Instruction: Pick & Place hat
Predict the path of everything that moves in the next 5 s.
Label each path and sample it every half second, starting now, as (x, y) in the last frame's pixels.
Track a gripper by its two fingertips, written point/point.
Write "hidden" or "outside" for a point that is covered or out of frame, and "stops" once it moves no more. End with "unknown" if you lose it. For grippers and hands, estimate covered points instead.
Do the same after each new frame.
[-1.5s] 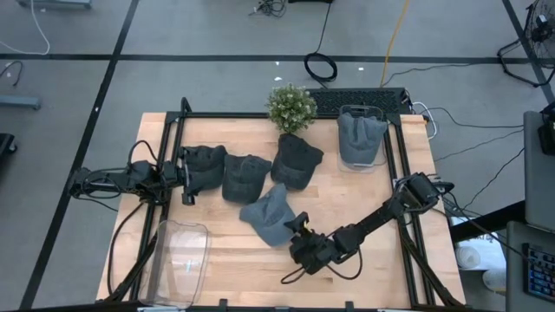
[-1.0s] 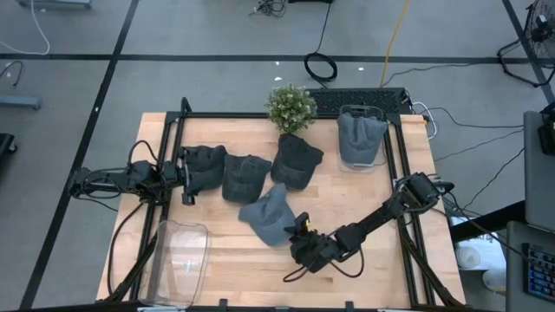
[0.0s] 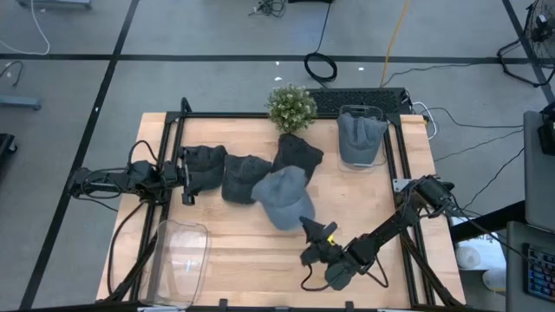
blue-grey baseball cap: (284, 198) (310, 167) (336, 135) (348, 115) (338, 111) (323, 109) (338, 97) (357, 84) (388, 79) (380, 102) (374, 120)
robot's right gripper: (301, 217)/(301, 217) (302, 213)/(302, 213) (337, 155)/(337, 155) (374, 134)/(374, 134) (386, 116)/(386, 116) (362, 136)/(362, 136) (361, 100)/(361, 100) (367, 104)/(367, 104) (399, 83)/(399, 83) (410, 87)/(410, 87) (405, 113)/(405, 113)

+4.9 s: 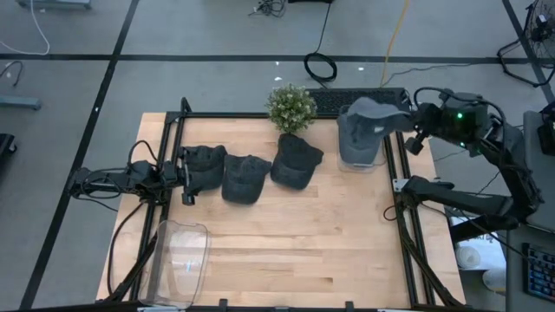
blue-grey baseball cap: (375, 120) (369, 123) (363, 126) (359, 130) (358, 132) (359, 133) (362, 135) (362, 139) stops
robot's right gripper: (405, 113)/(405, 113) (394, 129)/(394, 129) (373, 137)/(373, 137) (378, 140)/(381, 132) (376, 156)/(383, 143) (356, 153)/(359, 145) (359, 155)/(359, 155) (360, 165)/(360, 165) (357, 159)/(357, 159) (346, 155)/(346, 155) (334, 178)/(334, 178)

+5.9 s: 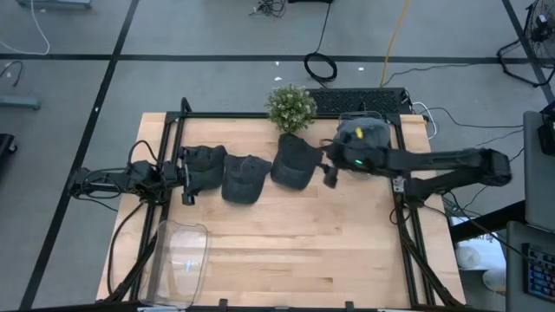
black baseball cap: (296, 162) (296, 162) (296, 162) (298, 162) (296, 164) (280, 178) (274, 174) (270, 166) (269, 168) (269, 165) (269, 163)
robot's left gripper: (212, 161)/(214, 180) (212, 161)/(214, 180) (212, 161)/(214, 180) (212, 161)/(214, 180) (209, 159)/(210, 177) (211, 161)/(206, 170) (225, 165)/(224, 170) (240, 164)/(238, 172) (263, 169)/(262, 181) (263, 168)/(262, 179) (264, 174)/(262, 185)
robot's right gripper: (313, 162)/(318, 149) (306, 159)/(311, 149) (302, 161)/(308, 151) (298, 157)/(298, 156) (300, 156)/(300, 156) (288, 173)/(288, 173) (281, 161)/(281, 161) (281, 155)/(281, 155) (281, 155)/(281, 155) (283, 150)/(283, 150) (284, 148)/(284, 148)

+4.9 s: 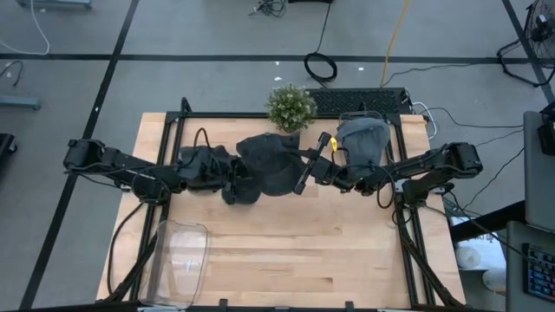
black baseball cap: (270, 161) (265, 171) (235, 189) (203, 210) (190, 230) (181, 254) (180, 255) (185, 252) (190, 249) (194, 247) (195, 248)
clear plastic tray: (176, 263) (176, 263) (176, 263) (176, 263) (176, 263) (176, 263) (177, 263) (182, 258) (187, 254) (191, 250) (191, 250)
robot's left gripper: (264, 170)/(262, 182) (261, 187)/(261, 188) (221, 203)/(221, 203) (189, 224)/(189, 224) (174, 243)/(174, 243) (165, 276)/(165, 276) (172, 275)/(172, 275) (189, 265)/(189, 265) (185, 263)/(189, 266) (176, 260)/(185, 269) (190, 245)/(197, 256)
robot's right gripper: (284, 148)/(284, 148) (283, 150)/(283, 150) (286, 154)/(288, 150) (285, 157)/(287, 152) (285, 158)/(287, 153) (284, 159)/(286, 154) (284, 158)/(286, 153) (284, 158)/(286, 153) (284, 158)/(286, 153) (284, 158)/(286, 153) (282, 170)/(283, 165)

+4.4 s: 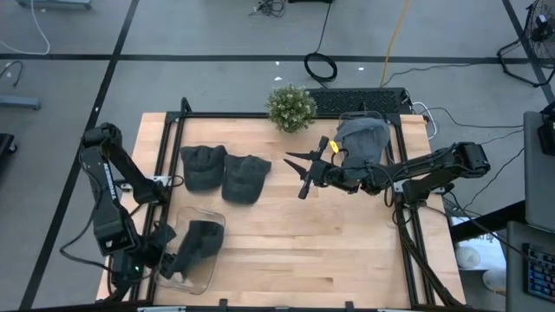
black baseball cap: (193, 247) (195, 248) (196, 249) (198, 250) (197, 250) (196, 250) (216, 247) (205, 243) (206, 248) (212, 248) (217, 250)
clear plastic tray: (191, 250) (191, 250) (191, 250) (190, 251) (189, 251) (187, 252) (199, 255) (200, 256) (206, 260) (209, 262) (210, 262)
robot's left gripper: (174, 263)/(183, 271) (187, 247)/(193, 259) (204, 235)/(211, 249) (214, 232)/(216, 249) (219, 233)/(218, 251) (210, 248)/(211, 254) (221, 251)/(221, 252) (194, 244)/(194, 244) (193, 237)/(192, 238) (206, 231)/(206, 232) (210, 228)/(209, 229)
robot's right gripper: (284, 158)/(286, 153) (282, 171)/(283, 166) stops

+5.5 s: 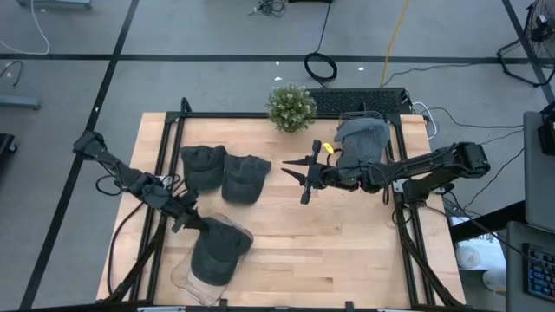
clear plastic tray: (212, 259) (212, 259) (213, 258) (213, 258) (210, 248) stops
robot's left gripper: (209, 229)/(209, 230) (209, 229)/(209, 229) (207, 231)/(206, 235) (205, 236)/(202, 238) (202, 222)/(206, 226) (197, 210)/(205, 216) (217, 191)/(211, 214) (233, 213)/(224, 238) (222, 252)/(222, 252) (200, 249)/(200, 250) (190, 240)/(191, 240)

